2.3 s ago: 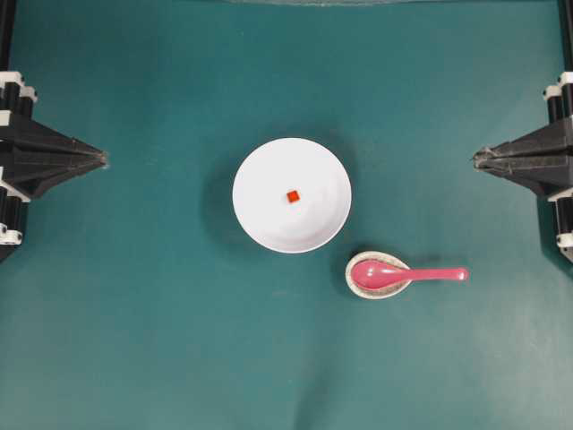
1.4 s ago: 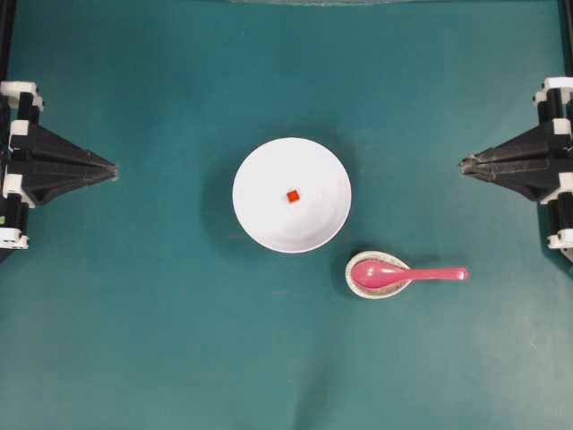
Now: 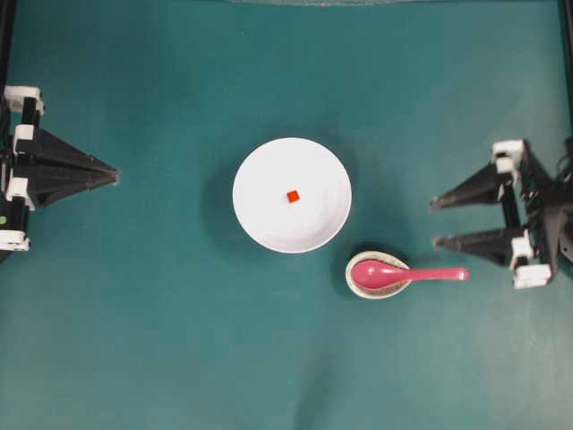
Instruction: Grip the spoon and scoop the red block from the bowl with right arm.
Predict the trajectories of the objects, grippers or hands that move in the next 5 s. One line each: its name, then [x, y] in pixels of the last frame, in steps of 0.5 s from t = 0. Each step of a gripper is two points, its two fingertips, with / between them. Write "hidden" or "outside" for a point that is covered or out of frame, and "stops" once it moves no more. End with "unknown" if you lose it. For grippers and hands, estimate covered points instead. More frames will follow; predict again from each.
robot's right gripper: [443, 255]/[433, 197] [429, 292]/[421, 238] [427, 300]/[423, 249] [423, 301]/[420, 249] [425, 301]/[423, 251] [425, 300]/[423, 252] [425, 299]/[423, 253] [425, 294]/[423, 258] [424, 291]/[423, 260] [430, 293]/[427, 260] [434, 279]/[429, 245]

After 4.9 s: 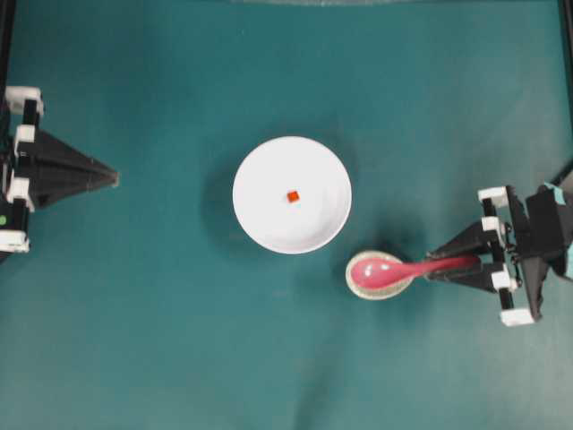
pink spoon: [407, 270] [407, 232] [401, 205] [369, 192] [340, 194] [332, 192] [328, 188] [321, 186] [309, 190] [298, 192] [288, 189]
small red block: [293, 196] [293, 196] [293, 196] [293, 196] [293, 196] [292, 196] [291, 196] [285, 198] [273, 201] [261, 198] [252, 193]
robot's right gripper: [433, 282]/[429, 248] [436, 243]/[432, 208] [427, 206]/[424, 170] [396, 203]/[394, 167] [360, 202]/[362, 169] [347, 191]/[350, 159] [347, 193]/[350, 161] [331, 191]/[334, 160] [322, 202]/[324, 171] [307, 199]/[311, 168] [296, 197]/[300, 166]

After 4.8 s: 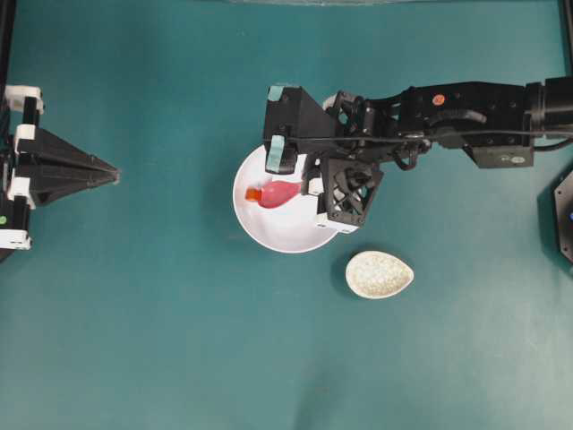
pink spoon: [290, 190] [285, 189] [285, 187] [289, 186] [296, 176] [319, 187] [317, 181] [322, 171] stops
small red block: [253, 194] [249, 192] [251, 190] [258, 190] [261, 177] [279, 187] [278, 179] [279, 168] stops
robot's right gripper: [300, 198]/[304, 166] [296, 197]/[299, 166] [289, 195]/[293, 163] [300, 195]/[306, 164] [313, 187]/[319, 156] [336, 202]/[341, 169] [337, 195]/[342, 162] [347, 185]/[351, 150] stops

